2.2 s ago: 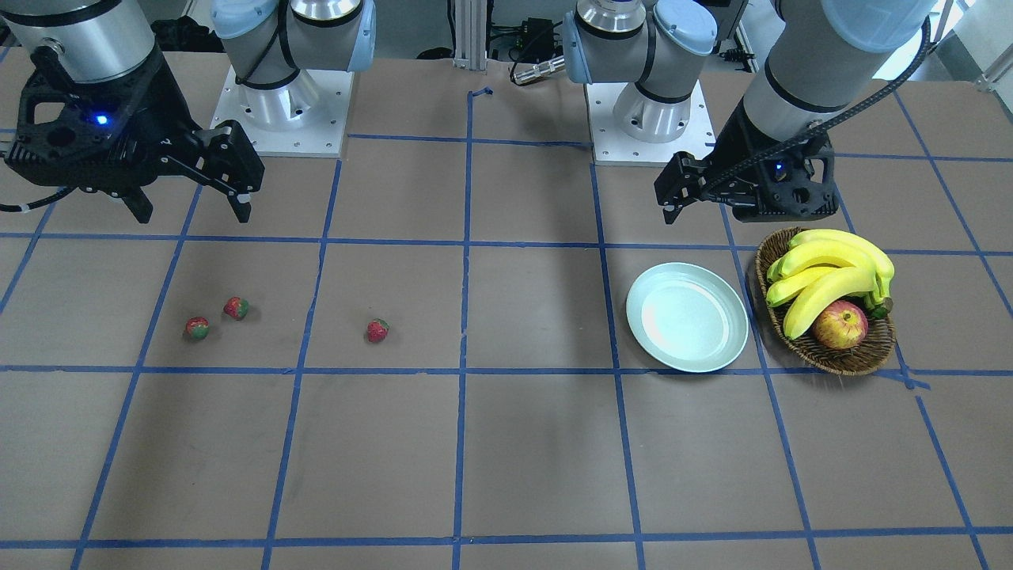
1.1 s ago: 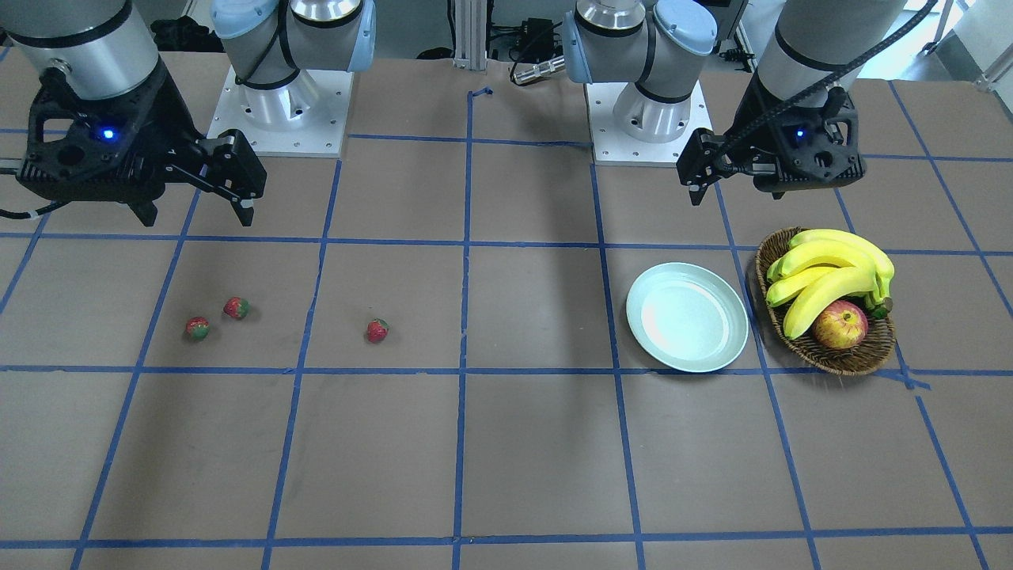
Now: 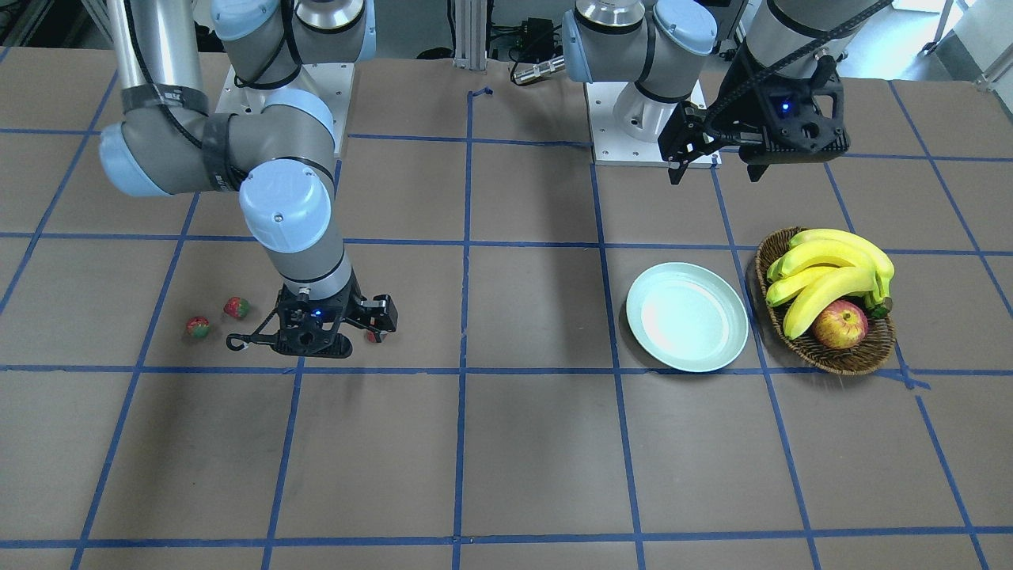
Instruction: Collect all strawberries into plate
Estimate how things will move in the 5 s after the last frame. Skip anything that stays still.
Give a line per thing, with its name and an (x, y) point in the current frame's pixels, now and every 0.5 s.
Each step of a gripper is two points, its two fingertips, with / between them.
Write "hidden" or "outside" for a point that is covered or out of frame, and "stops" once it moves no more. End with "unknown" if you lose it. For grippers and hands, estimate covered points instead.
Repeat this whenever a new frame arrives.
red strawberry: (377, 331) (377, 331) (407, 332) (440, 333) (473, 334) hidden hidden (537, 334) stops
robot's right gripper: (376, 336)/(319, 333) (399, 340)/(350, 335) (389, 338)/(367, 335) (398, 342)/(380, 340) (476, 342)/(458, 340) (537, 340)/(519, 339) (551, 333)/(511, 331) (507, 329)/(448, 329) (397, 335)/(331, 338) (303, 322)/(238, 324) (281, 318)/(222, 315)

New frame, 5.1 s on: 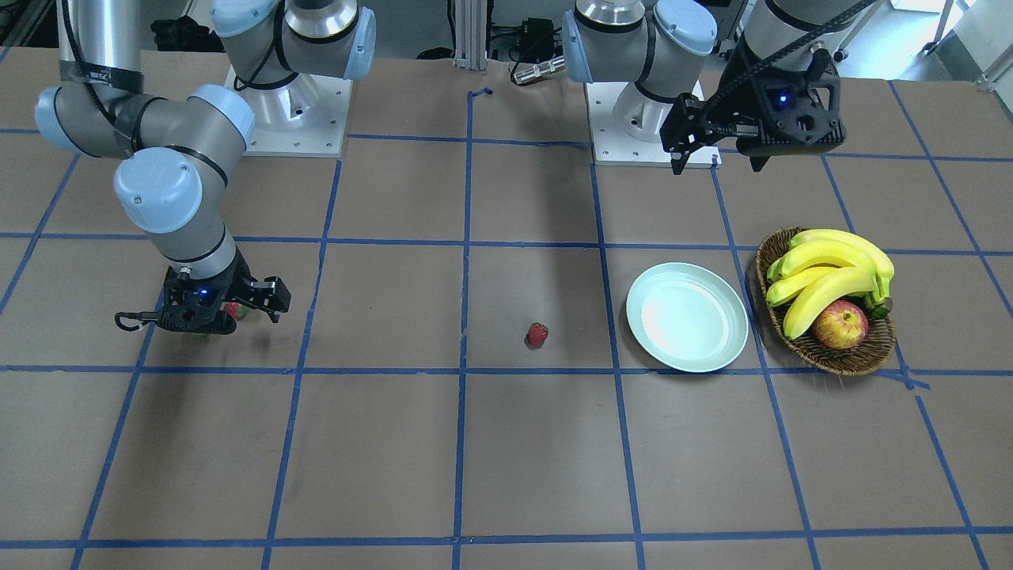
red strawberry: (236, 307) (236, 307) (236, 307) (236, 307) (235, 307) (233, 308) (231, 309) (276, 319) hidden hidden hidden
robot's right gripper: (276, 317)/(220, 314) (266, 315)/(216, 310) (266, 311)/(224, 307) (264, 309)/(224, 306) (255, 308)/(218, 304) (250, 307)/(225, 305) (249, 310)/(226, 307) (308, 323)/(284, 320) (450, 325)/(427, 322) (528, 310)/(506, 310) (535, 304)/(504, 305)

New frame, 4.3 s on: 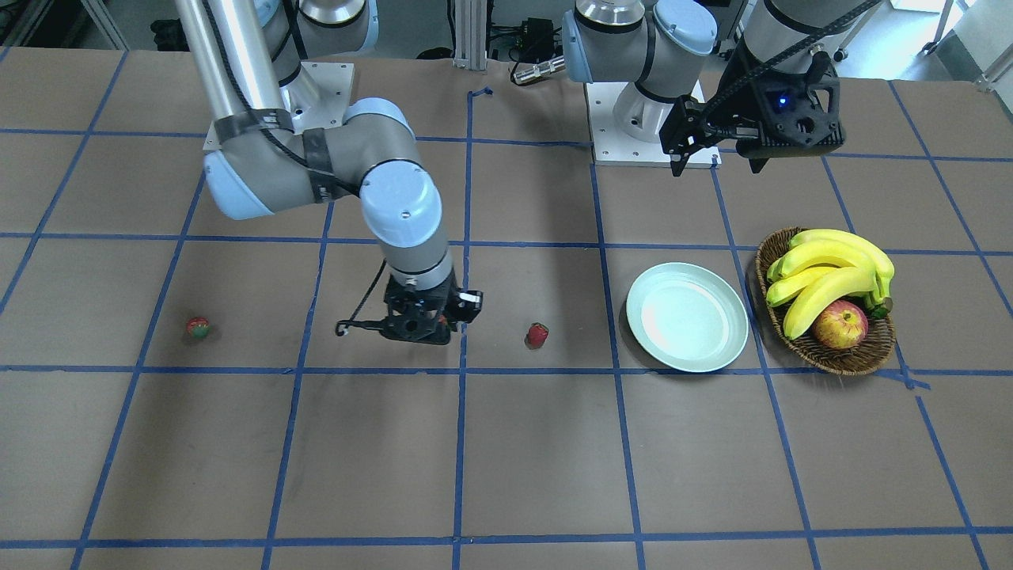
robot's left gripper: (750, 169)/(678, 172) (748, 171)/(676, 174) (748, 171)/(676, 174) (747, 171)/(676, 174) (746, 171)/(675, 175) (749, 175)/(677, 178) (715, 212)/(648, 212) (639, 243)/(575, 237) (591, 263)/(536, 258) (577, 275)/(525, 272) (571, 296)/(522, 294)
robot's right gripper: (510, 316)/(487, 315) (531, 306)/(507, 307) (541, 295)/(485, 298) (480, 271)/(412, 272) (370, 222)/(289, 217) (307, 195)/(228, 194) (305, 205)/(218, 204) stops

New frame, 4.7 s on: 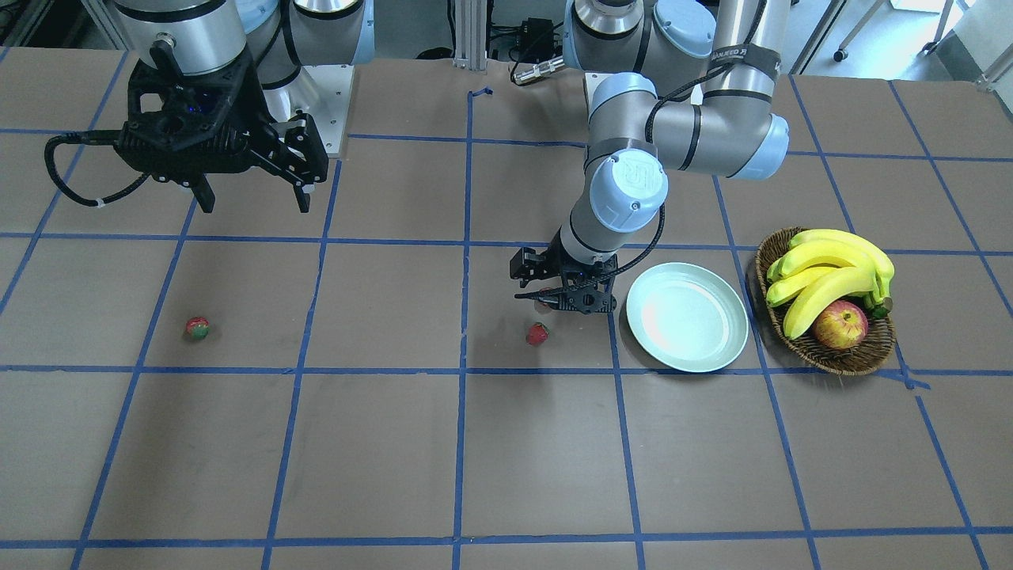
red strawberry: (546, 298) hidden hidden hidden hidden hidden hidden hidden hidden (687, 356) (690, 354)
robot's left gripper: (575, 285)/(523, 282) (571, 298)/(522, 297) (571, 296)/(525, 295) (559, 299)/(532, 299) (562, 305)/(543, 305) (650, 317)/(629, 319) (714, 313)/(694, 314) (729, 303)/(710, 303) (737, 301)/(701, 302) (731, 313)/(678, 315) (631, 329)/(575, 328)
robot's right gripper: (303, 207)/(216, 207) (304, 207)/(215, 210) (291, 207)/(201, 211) (293, 207)/(203, 212) (294, 207)/(205, 211) (294, 206)/(205, 210) (294, 205)/(205, 209) (294, 205)/(205, 209) (294, 205)/(206, 209) (258, 219)/(170, 220) (203, 258)/(124, 258)

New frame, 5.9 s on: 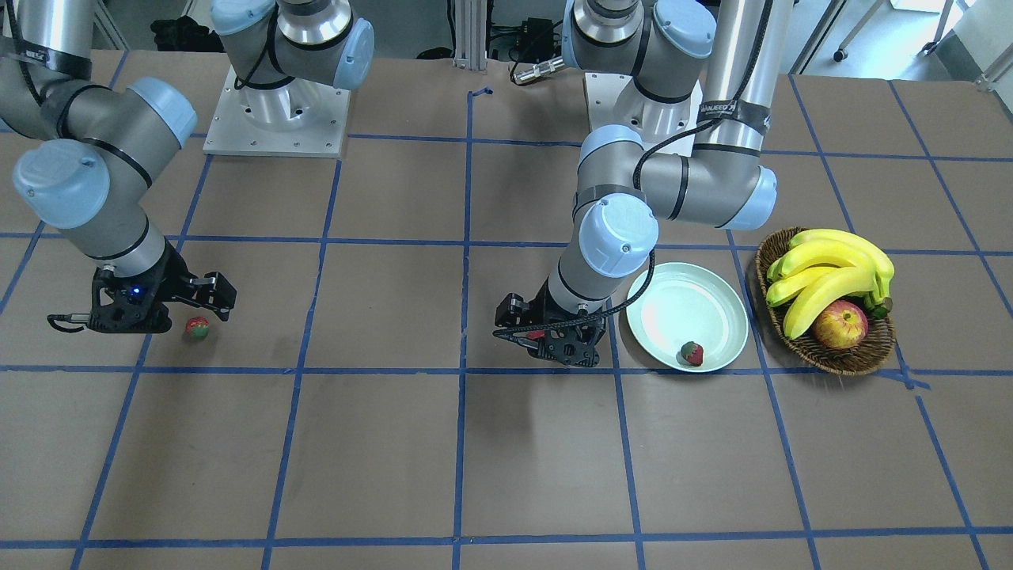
red strawberry: (537, 334) (537, 334) hidden hidden hidden (692, 325) (704, 321) (711, 318) hidden (725, 315) (725, 315)
red strawberry: (196, 328) (196, 328) (196, 328) (248, 328) (313, 329) (382, 330) (462, 331) (512, 333) stops
robot's left gripper: (562, 343)/(509, 332) (564, 337)/(514, 326) (548, 336)/(527, 332) (560, 337)/(540, 335) (658, 330)/(637, 330) (730, 314)/(710, 315) (728, 308)/(709, 309) (734, 308)/(702, 310) (744, 313)/(689, 315) (662, 331)/(606, 333) (566, 330)/(507, 329)
robot's right gripper: (227, 317)/(173, 317) (227, 321)/(179, 321) (220, 324)/(189, 324) (213, 327)/(194, 327) (304, 331)/(284, 332) (458, 326)/(439, 324) (526, 326)/(508, 325) (539, 317)/(495, 314) (501, 296)/(437, 294) (366, 266)/(289, 263) (272, 215)/(185, 211)

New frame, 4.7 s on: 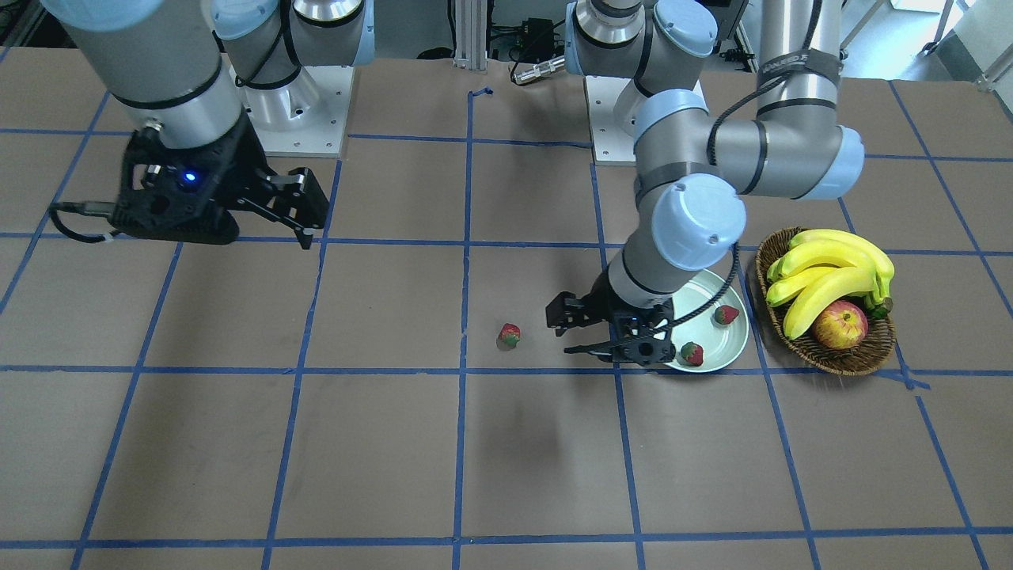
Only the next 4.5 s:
red strawberry: (510, 334) (510, 334) (510, 334) hidden hidden hidden hidden hidden hidden (682, 321)
robot's left gripper: (617, 330)/(560, 331) (547, 334)/(489, 332) (537, 335)/(482, 332) (536, 337)/(483, 334) (528, 339)/(492, 338) (518, 342)/(500, 342) (572, 359)/(553, 360) (668, 342)/(648, 343) (693, 322)/(674, 324) (693, 311)/(662, 314)
robot's right gripper: (307, 242)/(225, 236) (273, 211)/(186, 209) (270, 221)/(183, 220) (270, 222)/(182, 221) (270, 218)/(182, 217) (268, 217)/(179, 216) (268, 217)/(179, 216) (271, 216)/(182, 216) (279, 216)/(190, 216) (287, 218)/(200, 220)

